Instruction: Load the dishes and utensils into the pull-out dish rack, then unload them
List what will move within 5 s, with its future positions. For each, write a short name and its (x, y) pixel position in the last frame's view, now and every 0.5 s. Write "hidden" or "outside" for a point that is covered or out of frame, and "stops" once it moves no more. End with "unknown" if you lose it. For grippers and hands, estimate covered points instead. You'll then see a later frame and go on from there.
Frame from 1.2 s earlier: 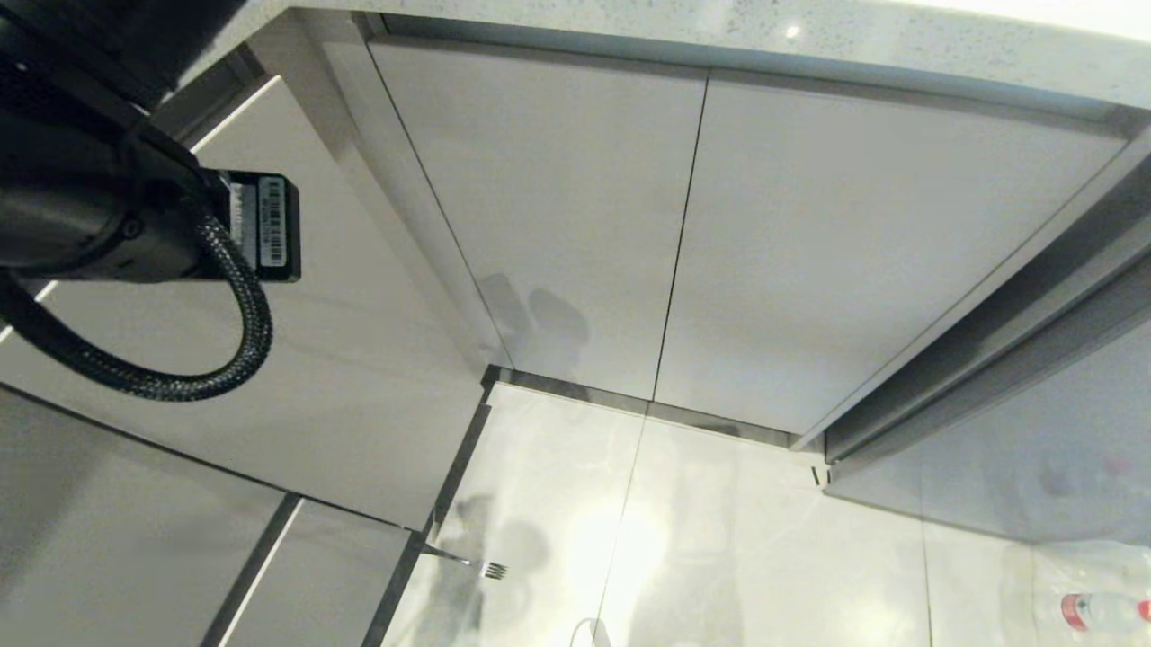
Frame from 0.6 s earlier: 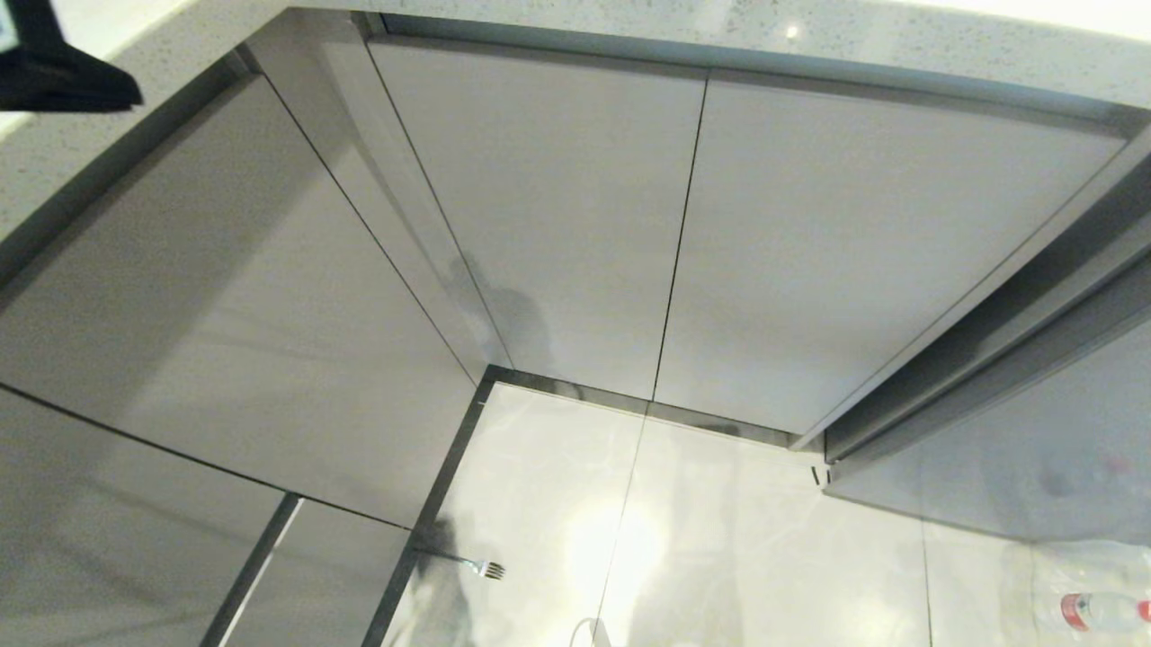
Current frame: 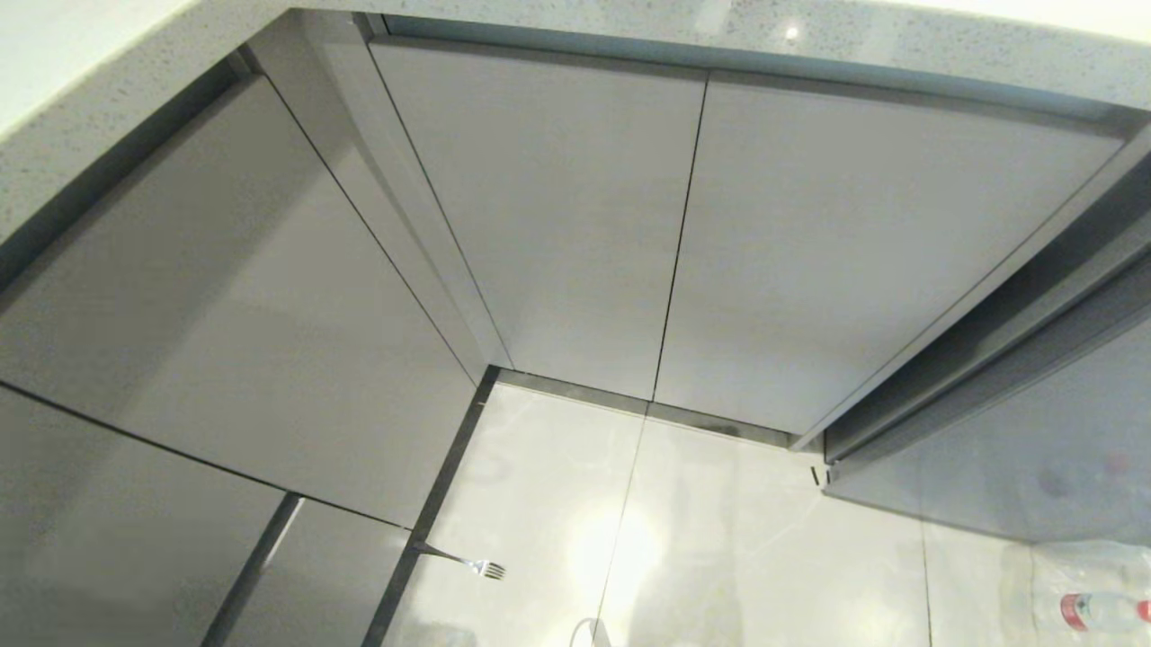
grey cabinet door: (241, 322) (241, 322) (241, 322) (241, 322) (241, 322) (268, 336) (318, 358) (354, 381) (379, 408) (390, 423) (398, 433)

